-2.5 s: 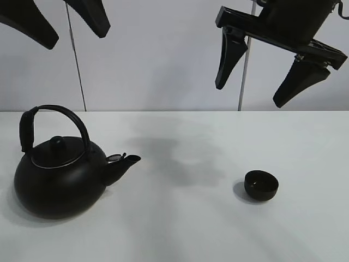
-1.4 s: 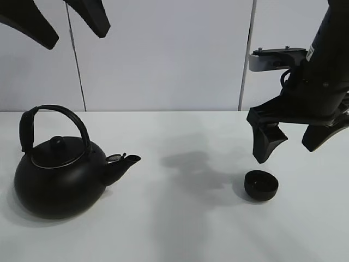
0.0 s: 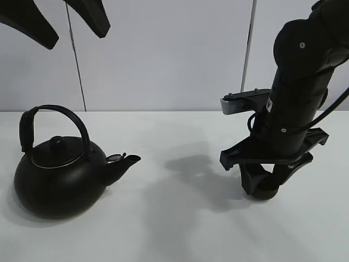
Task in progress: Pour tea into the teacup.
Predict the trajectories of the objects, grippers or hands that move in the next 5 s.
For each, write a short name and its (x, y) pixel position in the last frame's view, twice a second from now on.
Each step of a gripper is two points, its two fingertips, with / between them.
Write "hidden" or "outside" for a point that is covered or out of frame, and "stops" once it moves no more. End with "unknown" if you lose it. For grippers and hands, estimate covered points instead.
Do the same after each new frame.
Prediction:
small black teacup: (261, 185) (222, 164) (187, 160) (175, 180) stops
right gripper: (249, 194)/(277, 185) (209, 173)/(238, 164) (173, 169)/(201, 159) (162, 191)/(190, 177) (164, 190)/(193, 176) (171, 164)/(210, 150) (198, 118)/(246, 110) (238, 79)/(293, 80) (245, 95)/(301, 96) (246, 98)/(305, 100) (246, 98)/(304, 99)

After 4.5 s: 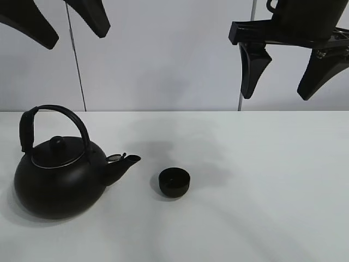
left gripper: (52, 48)/(103, 37) (52, 48)/(103, 37) (52, 47)/(103, 37) (48, 42)/(99, 33) (17, 12)/(62, 15) (8, 69)/(35, 72) (8, 109)/(40, 115) (11, 113)/(50, 122) (11, 116)/(50, 124) (13, 117)/(53, 126) (16, 119)/(56, 128)
right gripper: (246, 98)/(305, 100) (246, 98)/(304, 99) (244, 96)/(302, 98) (239, 90)/(296, 93) (220, 63)/(271, 70) (211, 43)/(259, 52) (209, 40)/(257, 49) stops

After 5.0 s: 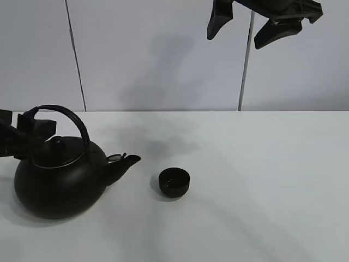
black teapot: (64, 171) (64, 171) (63, 170) (71, 162) (82, 151) (92, 140) (101, 145) (106, 147) (107, 145) stops
left gripper: (15, 118)/(56, 128) (21, 123)/(57, 131) (33, 126)/(45, 129) (47, 117)/(54, 120) (62, 106)/(68, 109) (76, 94)/(83, 97) (89, 97)/(95, 101) (98, 99)/(104, 103) (100, 97)/(106, 101) (102, 95)/(108, 99) (103, 95)/(108, 99)

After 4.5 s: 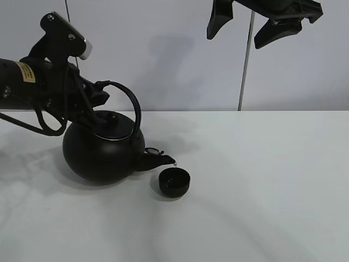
black teapot: (107, 144) (106, 144) (105, 144) (105, 143) (107, 140) (103, 133) (84, 131) (69, 140) (63, 163) (64, 172) (67, 176)
left gripper: (103, 95)/(108, 99) (103, 95)/(108, 99) (103, 95)/(108, 98) (104, 94)/(110, 98) (104, 92)/(109, 95) (91, 86)/(97, 89) (61, 86)/(67, 89) (39, 96)/(45, 99) (33, 117)/(40, 120) (38, 121)/(45, 125) (44, 121)/(53, 125)

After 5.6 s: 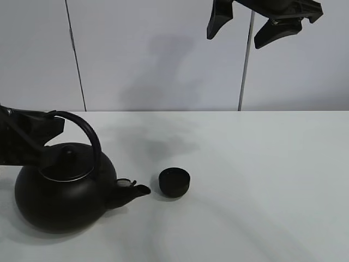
left gripper: (52, 121)/(64, 126) (33, 122)/(60, 131) (24, 129)/(60, 141) (17, 120)/(56, 132) (11, 91)/(49, 101) (5, 62)/(38, 67) (0, 40)/(33, 38) (4, 57)/(61, 44) (14, 73)/(79, 57) (19, 78)/(84, 60) (27, 86)/(91, 65)
right gripper: (209, 39)/(257, 49) (209, 39)/(257, 49) (209, 39)/(257, 49) (209, 39)/(257, 49) (209, 39)/(257, 49) (209, 39)/(257, 49) (209, 39)/(257, 49) (209, 39)/(257, 49) (207, 45)/(256, 57) (205, 59)/(255, 73) (203, 76)/(255, 91)

